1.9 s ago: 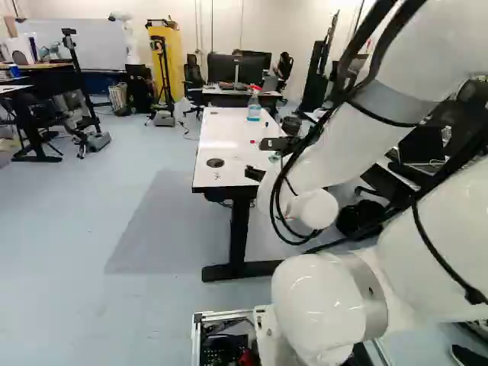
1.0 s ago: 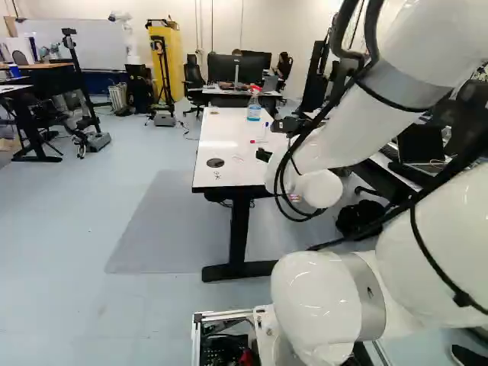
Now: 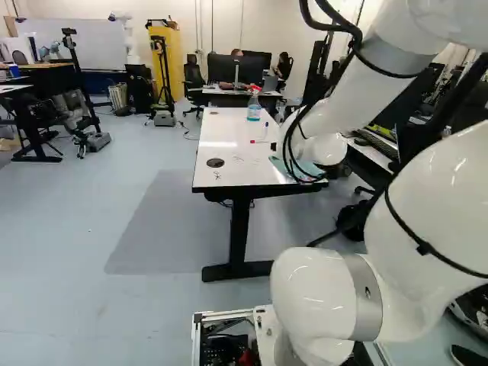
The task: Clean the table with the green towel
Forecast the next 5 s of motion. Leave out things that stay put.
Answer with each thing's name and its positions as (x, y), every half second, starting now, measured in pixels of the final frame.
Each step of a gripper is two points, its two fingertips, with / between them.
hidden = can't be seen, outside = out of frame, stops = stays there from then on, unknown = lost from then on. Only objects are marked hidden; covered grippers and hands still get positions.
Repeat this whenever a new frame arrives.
robot's right gripper: (276, 148)/(308, 151) (283, 147)/(314, 152) (285, 150)/(315, 154) (284, 155)/(315, 159) (284, 161)/(314, 166) (284, 156)/(313, 161) (284, 157)/(312, 162) (285, 160)/(310, 164) (295, 164)/(298, 165) (297, 161)/(298, 161) (299, 154)/(300, 154)

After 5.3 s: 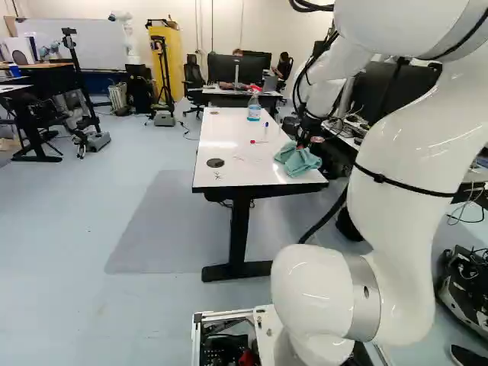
green towel: (297, 159) (289, 156) (280, 154) (269, 151) (259, 150) (255, 153) (255, 153) (257, 156) (258, 159) stops
robot's right gripper: (298, 149)/(299, 149) (292, 145)/(293, 145) (281, 142)/(281, 142) (269, 140)/(270, 140) (258, 139)/(259, 139) (255, 142)/(256, 142) (255, 142)/(256, 142) (257, 145)/(257, 145) (260, 151)/(261, 151) (259, 158)/(260, 158) (259, 160)/(260, 160)

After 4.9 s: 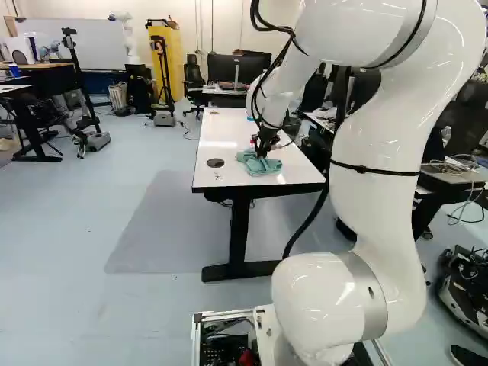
green towel: (258, 162) (259, 164) (254, 161) (250, 158) (243, 156) (233, 156) (234, 159) (241, 164) (251, 165) (259, 165) (260, 161)
robot's right gripper: (259, 160)/(260, 160) (260, 164)/(260, 164) (259, 161)/(259, 161) (252, 156)/(253, 156) (243, 153)/(243, 153) (234, 154)/(235, 153) (234, 158)/(235, 158) (242, 162)/(242, 162) (253, 164)/(254, 164) (263, 164)/(264, 164) (263, 159)/(264, 159)

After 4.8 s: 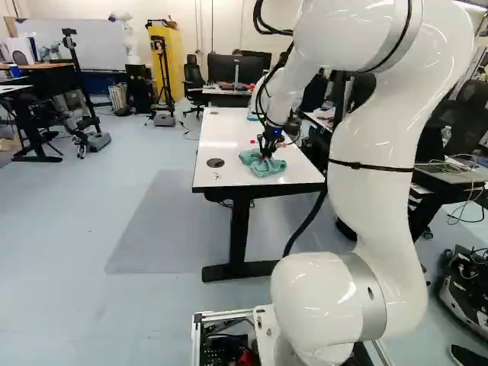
green towel: (262, 163) (258, 158) (250, 154) (241, 153) (233, 154) (232, 158) (235, 164) (246, 168) (257, 169) stops
robot's right gripper: (264, 161)/(265, 161) (259, 156)/(260, 156) (251, 152)/(252, 152) (241, 150)/(242, 150) (233, 152)/(234, 152) (233, 156)/(233, 156) (238, 161)/(239, 161) (248, 165)/(249, 165) (259, 167)/(259, 167) (259, 161)/(260, 161) (262, 162)/(263, 162)

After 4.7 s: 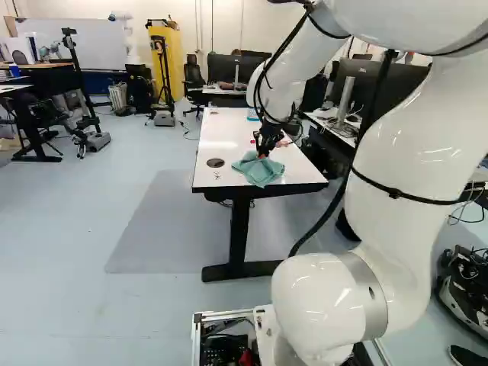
green towel: (258, 169) (260, 174) (262, 178) (260, 175) (251, 168) (238, 167) (226, 167) (219, 169) (219, 172) (218, 176) (218, 178)
robot's right gripper: (260, 159)/(261, 159) (263, 164)/(264, 164) (264, 167)/(265, 167) (262, 162)/(263, 162) (251, 155)/(252, 155) (239, 155)/(240, 154) (227, 155)/(228, 154) (217, 156)/(218, 156) (217, 160)/(218, 160) (217, 168)/(218, 167) (217, 172)/(218, 172)

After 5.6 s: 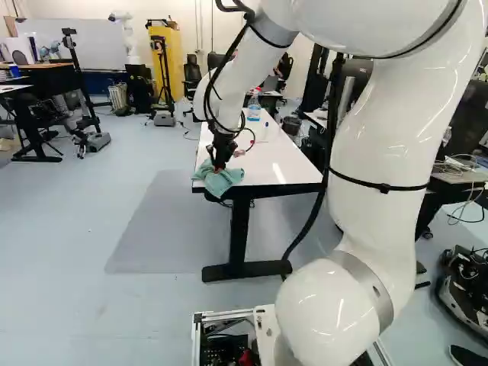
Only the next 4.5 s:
green towel: (218, 178) (216, 179) (210, 178) (215, 176) (220, 178) (221, 182) (224, 183) (230, 181) (236, 180) (238, 180)
robot's right gripper: (218, 174)/(219, 174) (217, 176)/(218, 175) (207, 174)/(208, 174) (215, 171)/(216, 171) (225, 174)/(226, 173) (224, 180)/(225, 180) (218, 174)/(219, 174) (229, 174)/(230, 174) (241, 176)/(242, 176) (241, 172)/(242, 172)

